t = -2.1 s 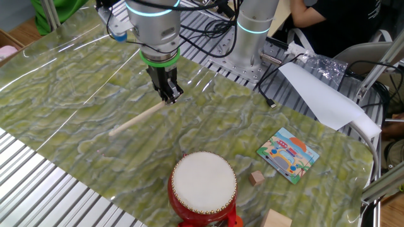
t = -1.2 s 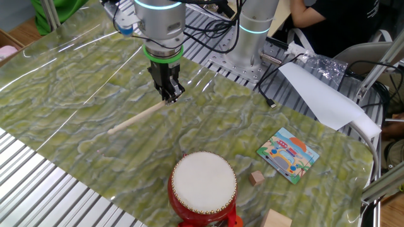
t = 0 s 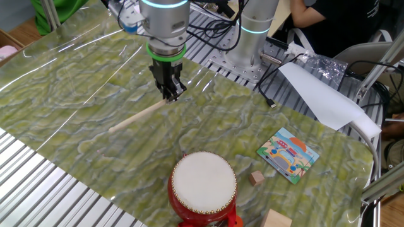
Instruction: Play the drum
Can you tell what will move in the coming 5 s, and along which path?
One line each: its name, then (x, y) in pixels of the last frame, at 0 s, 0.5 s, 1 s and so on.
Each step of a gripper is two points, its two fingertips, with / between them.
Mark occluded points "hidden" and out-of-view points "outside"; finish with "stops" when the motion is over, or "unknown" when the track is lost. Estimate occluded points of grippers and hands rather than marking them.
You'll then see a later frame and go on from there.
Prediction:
wooden drumstick: (143, 113) (145, 111) (146, 109) (148, 107) (162, 102) (173, 101) (182, 100) (187, 103) (192, 107) (198, 109) (200, 109)
gripper: (169, 102)/(167, 99) (168, 104)/(166, 101) (168, 102)/(166, 100) (173, 96)/(171, 94) (189, 92)/(186, 89) (202, 88)/(200, 85) (213, 88)/(210, 85) stops

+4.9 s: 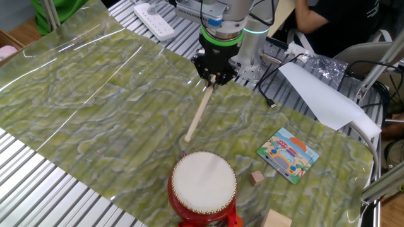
wooden drumstick: (201, 109) (196, 108) (194, 108) (193, 107) (191, 106) (192, 106) (193, 107) (194, 107) (196, 109) (209, 112) (226, 116)
gripper: (215, 88)/(211, 86) (214, 88)/(211, 86) (214, 88)/(211, 86) (214, 88)/(211, 86) (214, 88)/(211, 86) (214, 88)/(211, 86) (214, 88)/(211, 86) (214, 88)/(211, 86) (215, 89)/(212, 87) (223, 92)/(219, 89) (245, 96)/(241, 94)

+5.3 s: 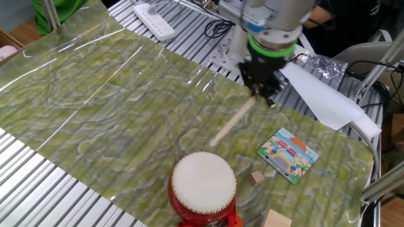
wooden drumstick: (237, 118) (238, 123) (240, 127) (243, 126) (237, 130) (234, 137) (233, 145) (231, 152) stops
gripper: (260, 100)/(256, 98) (262, 107)/(259, 104) (264, 109)/(260, 106) (267, 107)/(263, 104) (261, 110)/(257, 107) (259, 120)/(256, 117) (258, 129)/(255, 126) (257, 136)/(253, 133) (259, 126)/(255, 123) (259, 128)/(255, 125) (257, 136)/(254, 133)

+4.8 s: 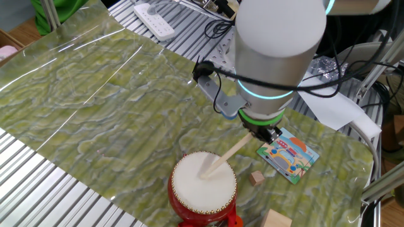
wooden drumstick: (230, 153) (230, 153) (231, 144) (226, 132) (215, 126) (200, 120) (192, 113) (185, 107) (182, 105) (176, 99) (172, 99)
gripper: (258, 134)/(255, 131) (257, 136)/(254, 133) (258, 125)/(254, 122) (255, 116)/(251, 113) (238, 107)/(234, 104) (224, 103)/(220, 100) (214, 95)/(210, 92) (210, 91)/(207, 89) (204, 89)/(200, 86) (197, 84)/(194, 82) (193, 83)/(189, 81)

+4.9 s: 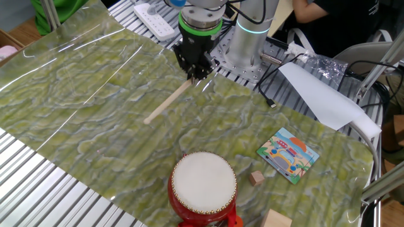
wooden drumstick: (172, 98) (171, 100) (171, 101) (168, 101) (168, 101) (168, 101) (167, 100) (167, 100) (167, 99) (164, 101) (157, 100)
gripper: (194, 82)/(190, 80) (192, 83)/(188, 80) (189, 86)/(186, 84) (189, 86)/(186, 84) (189, 86)/(186, 84) (189, 86)/(186, 84) (190, 86)/(186, 84) (189, 86)/(186, 83) (189, 86)/(186, 84) (188, 87)/(185, 84) (179, 86)/(176, 83)

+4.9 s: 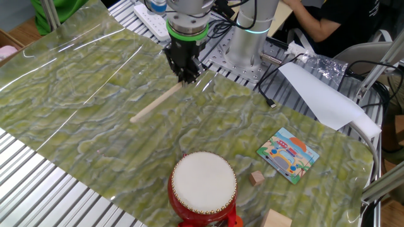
wooden drumstick: (160, 100) (145, 102) (133, 107) (129, 115) (126, 122) (125, 126) (126, 130) (126, 132) (127, 135) stops
gripper: (185, 85)/(181, 83) (168, 86)/(165, 84) (157, 91)/(154, 89) (153, 99)/(151, 97) (149, 108)/(147, 106) (148, 110)/(146, 108) (149, 114)/(147, 112) (150, 117)/(147, 114) (151, 119)/(148, 117) stops

